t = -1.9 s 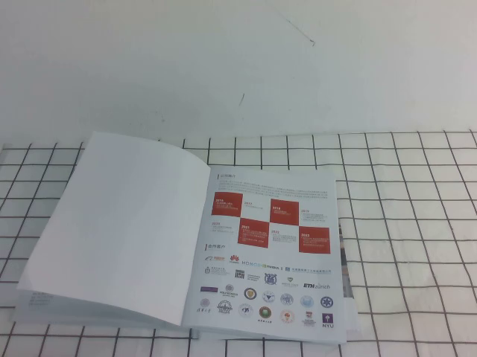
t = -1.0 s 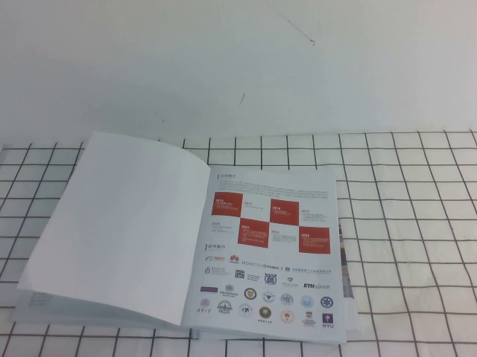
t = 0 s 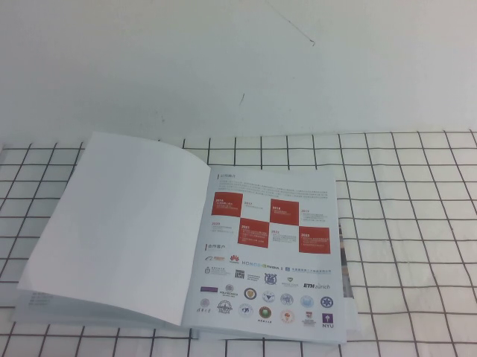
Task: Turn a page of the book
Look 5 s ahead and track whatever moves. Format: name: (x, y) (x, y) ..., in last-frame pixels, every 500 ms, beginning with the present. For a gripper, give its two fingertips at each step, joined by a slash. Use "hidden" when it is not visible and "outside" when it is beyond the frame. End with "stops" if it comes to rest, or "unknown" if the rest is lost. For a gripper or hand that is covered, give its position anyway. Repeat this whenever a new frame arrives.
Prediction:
robot's left gripper: outside outside outside outside outside outside outside (70, 266)/(70, 266) (116, 253)/(116, 253) (142, 252)/(142, 252) (122, 266)/(122, 266)
robot's right gripper: outside outside outside outside outside outside outside outside outside (422, 279)/(423, 279) (374, 275)/(374, 275)

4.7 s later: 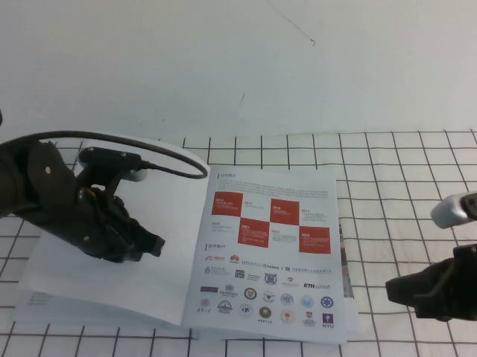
open book: (188, 240) (191, 243) (192, 244) (188, 243) (175, 242) (168, 241) (168, 240) (168, 241) (162, 240) (152, 239) (142, 238)
robot's left gripper: (136, 252)/(136, 252) (133, 266)/(133, 266) (136, 264)/(136, 264) (136, 264)/(136, 264) (136, 264)/(136, 264) (136, 264)/(136, 264) (136, 264)/(136, 264) (136, 265)/(136, 265) (137, 268)/(137, 268) (134, 264)/(134, 264) (73, 258)/(73, 258)
robot's right gripper: (393, 291)/(393, 291) (362, 257)/(362, 257) (327, 255)/(346, 252) (317, 257)/(337, 255) (295, 241)/(314, 240) (282, 229)/(298, 229) (281, 225)/(297, 223) (277, 224)/(293, 222) (276, 252)/(290, 251) (266, 243)/(280, 242) (269, 250)/(283, 249)

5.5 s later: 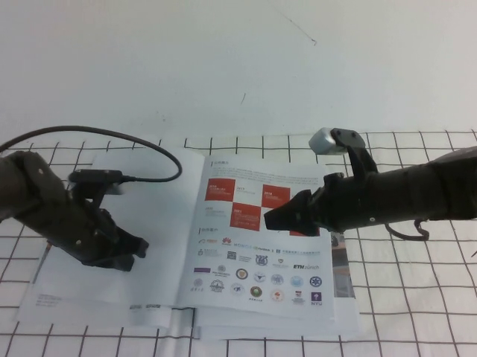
open book: (192, 232) (195, 231) (195, 231) (195, 231) (195, 231) (195, 231) (195, 231) (195, 229) (195, 225) (196, 222) (196, 220)
robot's right gripper: (269, 221)/(282, 218) (310, 240)/(330, 237) (316, 239)/(338, 235) (313, 243)/(335, 240) (308, 227)/(330, 224) (314, 244)/(336, 241) (298, 232)/(318, 231) (296, 241)/(316, 242) (264, 222)/(277, 223) (246, 197)/(256, 197) (212, 188)/(223, 186)

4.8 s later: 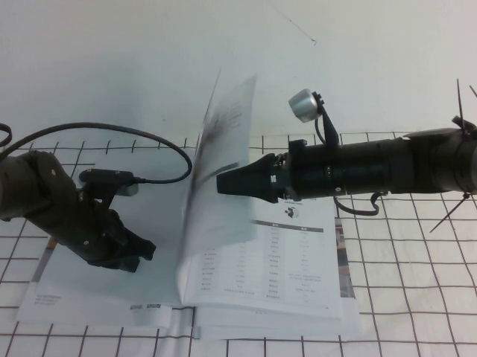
open book: (196, 219) (196, 220) (195, 219) (193, 217) (190, 219) (190, 222) (191, 225) (192, 228) (190, 223) stops
robot's left gripper: (142, 272)/(142, 272) (143, 274)/(143, 274) (129, 204)/(129, 204) (95, 146)/(95, 146) (102, 158)/(102, 158) (151, 217)/(151, 217) (156, 246)/(156, 246) (163, 244)/(163, 244) (151, 165)/(151, 165) (111, 149)/(111, 149) (25, 262)/(25, 262)
robot's right gripper: (222, 184)/(231, 182) (212, 188)/(223, 186) (210, 190)/(219, 187) (145, 228)/(157, 215) (139, 302)/(152, 289) (135, 312)/(146, 300) (157, 302)/(158, 301) (260, 142)/(260, 142) outside outside outside

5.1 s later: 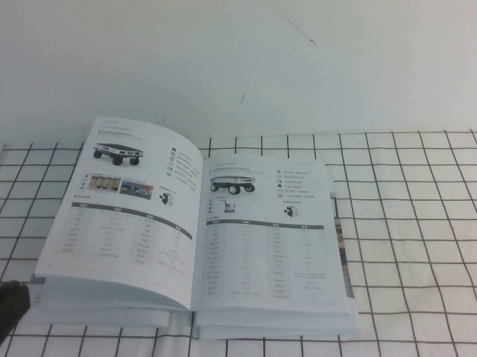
robot's left gripper: (29, 288)/(29, 288) (53, 341)/(53, 341) (52, 338)/(52, 338) (31, 338)/(31, 338) (0, 319)/(0, 319) (1, 343)/(1, 343) outside stops

